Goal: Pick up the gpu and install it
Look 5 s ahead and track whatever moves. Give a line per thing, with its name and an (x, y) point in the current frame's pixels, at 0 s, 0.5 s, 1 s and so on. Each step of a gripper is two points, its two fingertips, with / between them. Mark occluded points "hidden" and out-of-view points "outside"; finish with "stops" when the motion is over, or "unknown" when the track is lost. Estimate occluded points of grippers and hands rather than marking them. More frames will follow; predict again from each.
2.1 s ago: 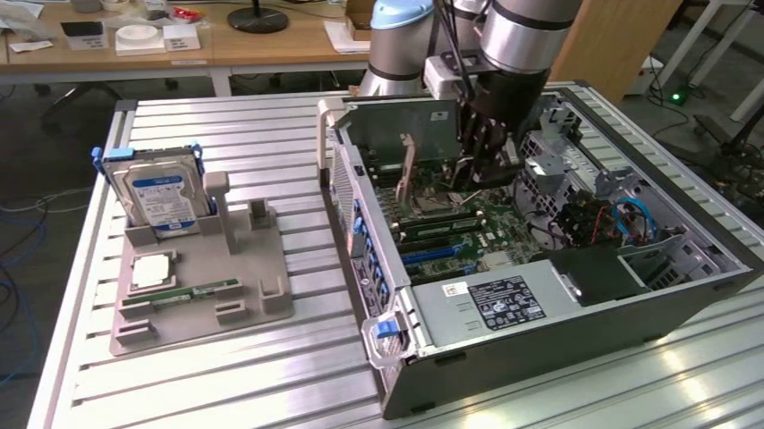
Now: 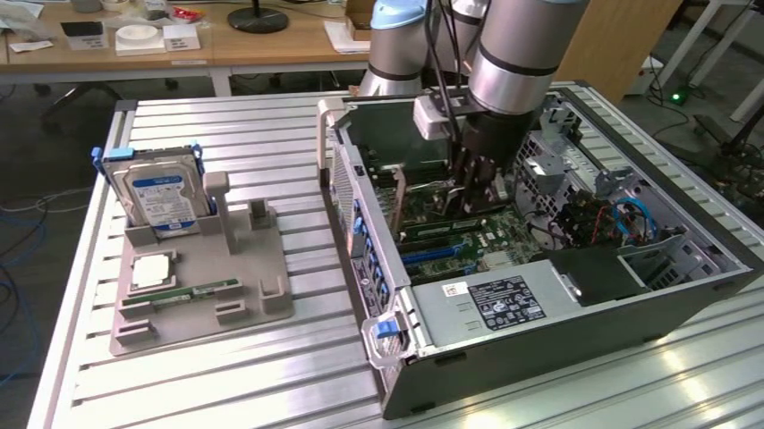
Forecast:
graphics card with metal bracket: (445, 205) (443, 209) (441, 212) (439, 216) (437, 220) (435, 223) (433, 227) (432, 229) stops
gripper: (457, 207)/(462, 217) (452, 211)/(457, 221) (451, 213)/(456, 223) (449, 216)/(454, 227) (446, 220)/(451, 230) (444, 224)/(449, 234) (444, 227)/(448, 237) (443, 228)/(448, 238) stops

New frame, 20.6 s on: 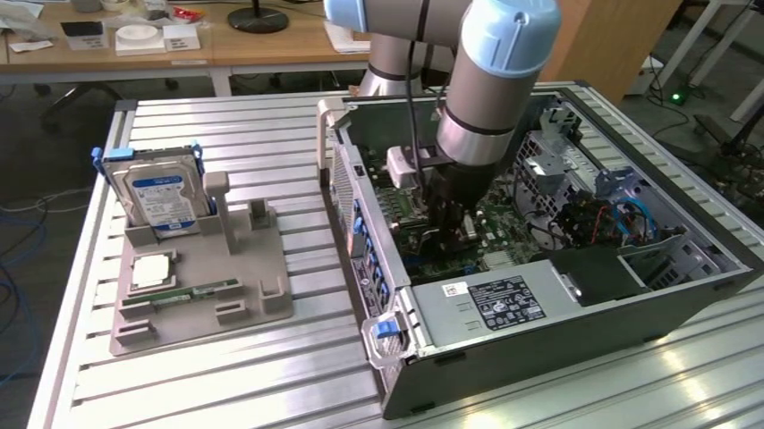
gripper: (432, 236)/(440, 253) (435, 227)/(443, 245) (438, 220)/(446, 238) (439, 219)/(447, 236) (442, 225)/(444, 229) (443, 227)/(443, 227) (443, 227)/(443, 227) (443, 227)/(443, 227) (442, 227)/(442, 227) (436, 228)/(436, 228) (431, 229)/(431, 229)

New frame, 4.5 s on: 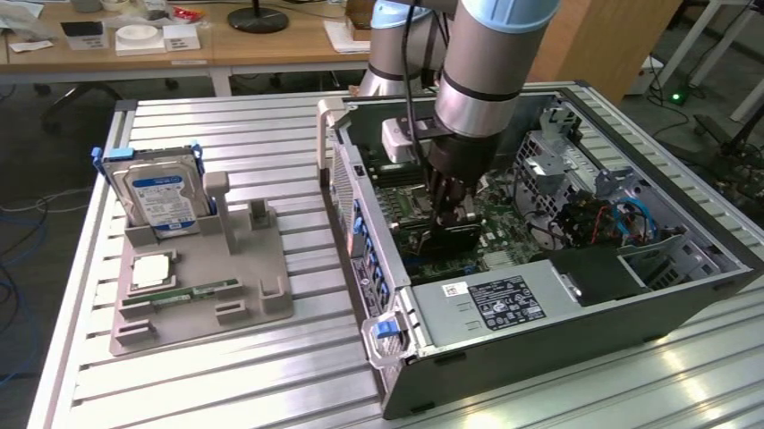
gripper: (436, 228)/(436, 228) (431, 229)/(431, 229) (431, 229)/(431, 229) (431, 227)/(431, 227) (430, 224)/(430, 224) (428, 223)/(428, 223) (426, 224)/(426, 224) (423, 226)/(423, 226) stops

